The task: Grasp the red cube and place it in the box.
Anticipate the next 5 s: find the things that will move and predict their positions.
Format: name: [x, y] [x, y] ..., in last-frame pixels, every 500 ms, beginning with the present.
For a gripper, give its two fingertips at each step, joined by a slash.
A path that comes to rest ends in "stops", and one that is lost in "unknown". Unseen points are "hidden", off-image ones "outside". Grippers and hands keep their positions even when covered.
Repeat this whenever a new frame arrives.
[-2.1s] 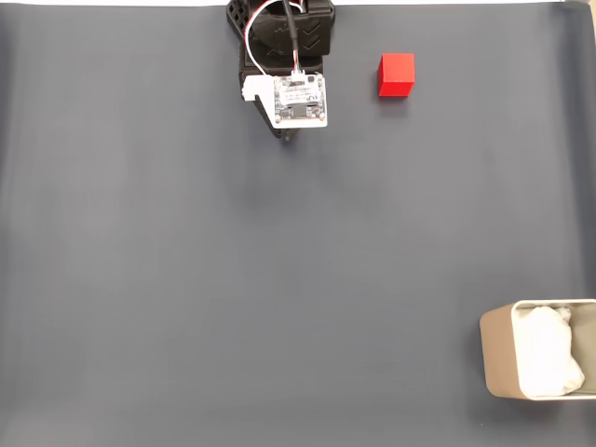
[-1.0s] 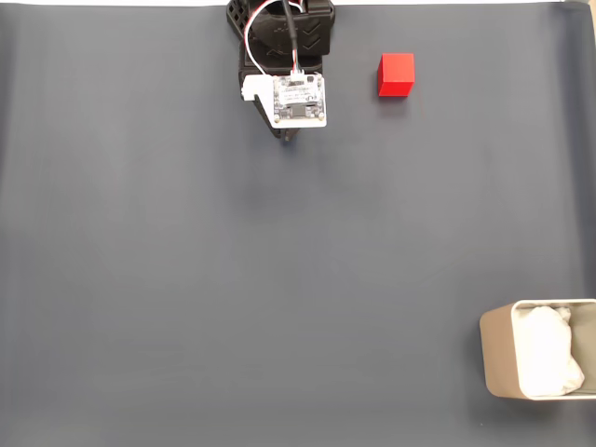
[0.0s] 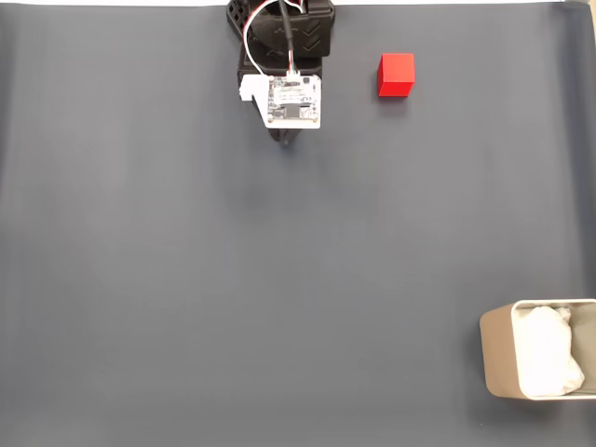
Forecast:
black gripper: [281, 142]/[287, 143] [280, 138]/[291, 139] [279, 127]/[291, 128] [298, 121]/[310, 121] [331, 117]/[342, 115] [359, 83]/[367, 75] [387, 53]/[393, 43] [390, 56]/[394, 37] [392, 60]/[395, 32] [398, 70]/[398, 36] [403, 81]/[402, 42]

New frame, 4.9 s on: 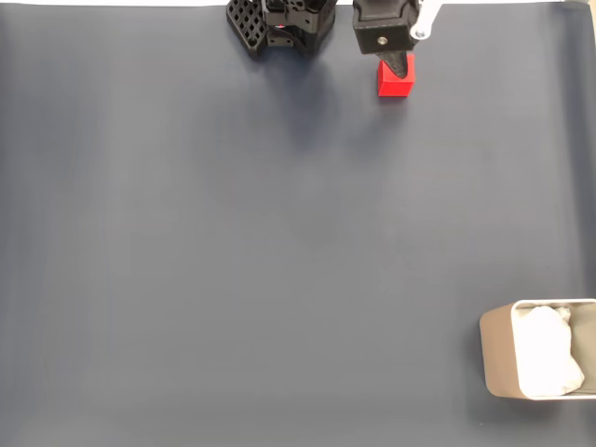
red cube: [396, 75] [396, 75] [396, 75] [396, 75] [396, 75] [396, 75] [395, 75] [395, 76] [401, 78] [410, 80] [421, 92]
black gripper: [402, 78]/[401, 40] [403, 89]/[403, 46] [398, 94]/[399, 50] [395, 99]/[398, 55] [401, 96]/[402, 54] [397, 93]/[399, 54] [395, 93]/[398, 59] [393, 92]/[397, 64] [398, 93]/[403, 66] [406, 95]/[412, 68] [416, 107]/[425, 80]

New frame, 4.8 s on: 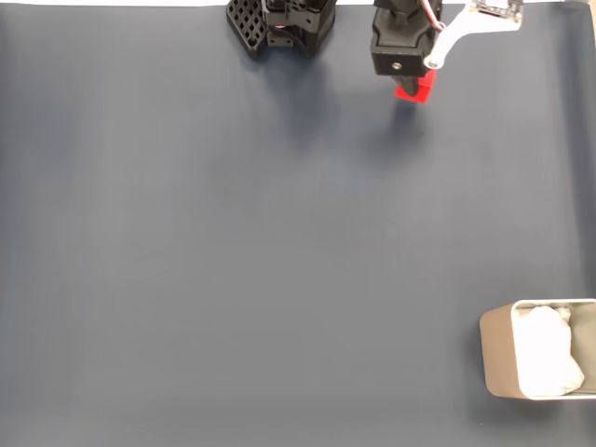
red cube: [415, 81] [434, 114] [452, 148] [469, 184] [485, 226] [501, 267] [521, 302] [540, 327] [551, 340] [561, 345] [566, 341]
black gripper: [412, 96]/[418, 69] [426, 130]/[439, 102] [440, 163]/[460, 135] [455, 200]/[479, 171] [469, 242]/[496, 212] [483, 283]/[512, 252] [502, 317]/[532, 286] [523, 342]/[551, 311] [534, 355]/[563, 324] [543, 360]/[572, 330] [548, 356]/[577, 325]

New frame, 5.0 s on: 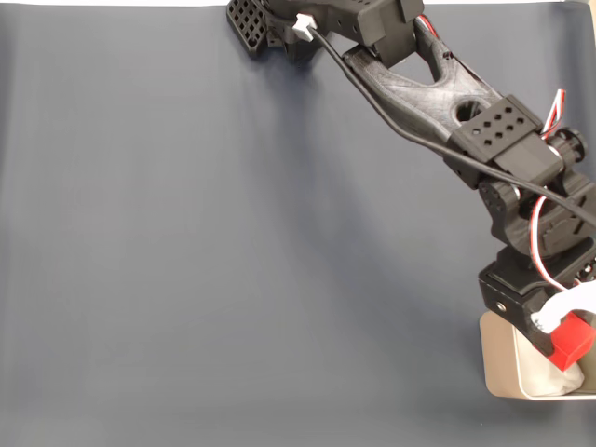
red cube: [566, 341] [566, 341] [548, 348] [536, 353] stops
black gripper: [548, 356]/[577, 325] [548, 356]/[577, 325] [552, 355]/[586, 317] [553, 356]/[588, 317] [551, 358]/[583, 329] [550, 361]/[577, 340] [458, 359]/[480, 348] [318, 325]/[333, 323] [306, 253]/[317, 253] [294, 182]/[302, 183] [287, 140]/[292, 141]

